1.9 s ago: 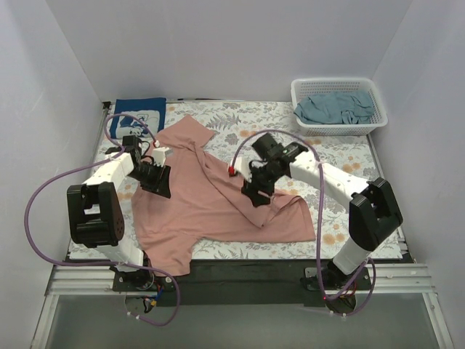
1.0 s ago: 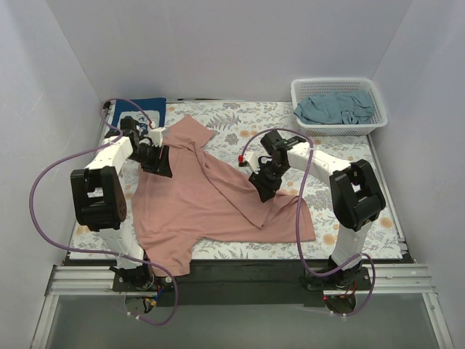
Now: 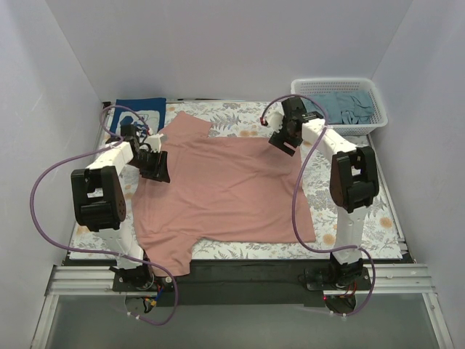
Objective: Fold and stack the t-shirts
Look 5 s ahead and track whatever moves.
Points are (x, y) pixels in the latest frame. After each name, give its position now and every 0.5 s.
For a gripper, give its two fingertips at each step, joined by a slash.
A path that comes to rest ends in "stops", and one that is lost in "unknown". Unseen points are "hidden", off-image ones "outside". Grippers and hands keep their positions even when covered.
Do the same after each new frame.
robot's left gripper: (162, 180)/(170, 181) (163, 187)/(170, 188) (160, 197)/(168, 197) (156, 196)/(164, 197) (153, 188)/(161, 189) (152, 208)/(159, 211) (151, 220)/(158, 223) (156, 147)/(163, 148) (158, 126)/(166, 125) stops
robot's right gripper: (289, 151)/(299, 134) (286, 154)/(288, 150) (292, 163)/(293, 161) (293, 156)/(298, 149) (286, 194)/(290, 186) (296, 220)/(299, 212) (300, 244)/(301, 236) (289, 163)/(294, 155) (290, 145)/(300, 140) (282, 147)/(292, 142) (280, 146)/(293, 141)

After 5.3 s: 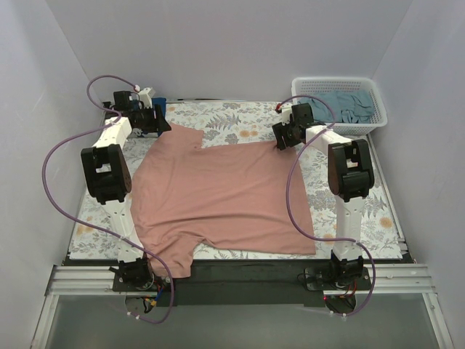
robot's left gripper: (163, 129)/(171, 128) (164, 127)/(172, 127) (168, 128)/(176, 129) (168, 125)/(179, 127) (173, 124)/(180, 125) (173, 124)/(182, 126) (170, 127)/(181, 129) (166, 122)/(181, 125) (165, 129)/(179, 131) (165, 133)/(179, 135) (174, 133)/(176, 133)
robot's right gripper: (280, 146)/(293, 140) (285, 139)/(287, 139) (289, 146)/(289, 146) stops

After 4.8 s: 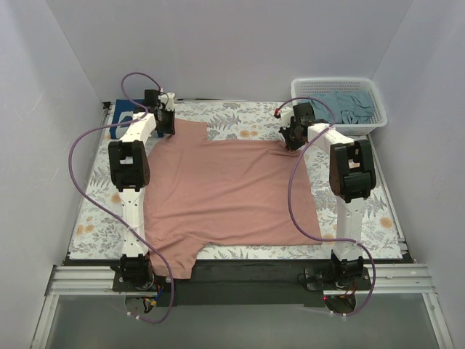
pink t-shirt: (221, 193) (221, 193) (221, 197) (222, 203) (222, 208) stops
robot's left gripper: (174, 133)/(176, 133) (166, 129)/(167, 129) (162, 134)/(164, 134) (158, 147)/(160, 148) (157, 163)/(158, 164) (155, 164)/(157, 164) (156, 176)/(158, 176) (157, 185)/(159, 185) (154, 173)/(163, 177) (162, 166)/(171, 169) (171, 167)/(180, 171)
robot's right gripper: (289, 148)/(289, 148) (291, 142)/(291, 142) (293, 145)/(293, 145) (294, 152)/(294, 152) (296, 162)/(296, 162) (297, 160)/(297, 160) (298, 168)/(298, 168) (299, 176)/(301, 170) (297, 161)/(303, 149) (295, 174)/(299, 165) (295, 173)/(297, 167)

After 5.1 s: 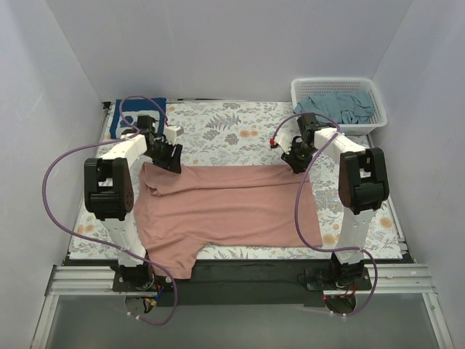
robot's left gripper: (173, 169)/(181, 172) (177, 169)/(185, 173) (176, 165)/(185, 169) (178, 168)/(188, 173) (177, 167)/(188, 172) (185, 175)/(189, 176) (183, 180)/(184, 181) (178, 207)/(182, 210) (169, 176)/(177, 180) (172, 183)/(174, 184) (159, 208)/(160, 209)
robot's right gripper: (296, 172)/(297, 168) (297, 171)/(297, 171) (297, 170)/(297, 170) (297, 170)/(297, 170) (298, 169)/(298, 169) (298, 167)/(298, 167) (301, 171)/(301, 171) (306, 195)/(307, 190) (300, 177)/(301, 171) (294, 187)/(296, 183) (297, 191)/(298, 187)

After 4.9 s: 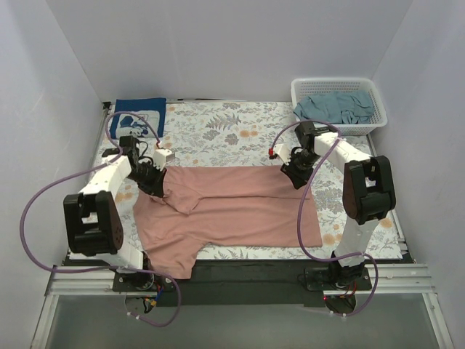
pink t-shirt: (222, 212) (222, 212) (222, 212) (222, 212) (222, 212) (222, 212) (222, 212) (222, 212) (222, 212) (221, 209) (221, 202)
robot's left gripper: (163, 195)/(164, 196) (150, 217)/(153, 221) (157, 187)/(162, 197) (179, 196)/(180, 209) (176, 202)/(177, 204) (174, 222)/(174, 223) (174, 188)/(177, 192) (144, 169)/(150, 170) (141, 177)/(145, 176) (141, 171)/(142, 170) (141, 162)/(146, 160)
robot's right gripper: (296, 188)/(297, 184) (299, 191)/(300, 187) (299, 191)/(301, 187) (299, 191)/(301, 187) (300, 191)/(301, 187) (300, 190)/(301, 186) (297, 184)/(299, 180) (287, 175)/(289, 171) (290, 184)/(292, 181) (290, 177)/(292, 174) (289, 171)/(291, 168)

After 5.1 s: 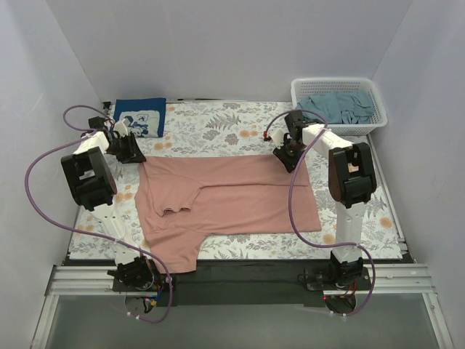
pink t-shirt: (221, 201) (221, 201) (220, 199) (218, 192) (217, 185) (217, 184) stops
robot's left gripper: (141, 161)/(146, 159) (141, 158)/(146, 156) (142, 160)/(143, 160) (139, 156)/(141, 156) (138, 143)/(145, 140) (132, 145)/(145, 147) (150, 198)/(160, 206) (151, 208)/(161, 218) (154, 232)/(158, 245) (154, 234)/(154, 236) (154, 204)/(154, 205)
robot's right gripper: (288, 172)/(291, 168) (289, 171)/(291, 168) (289, 171)/(292, 168) (289, 171)/(292, 167) (286, 156)/(290, 150) (286, 166)/(294, 149) (307, 217)/(310, 208) (305, 217)/(307, 209) (306, 212)/(306, 212) (306, 211)/(306, 211) (310, 210)/(310, 210)

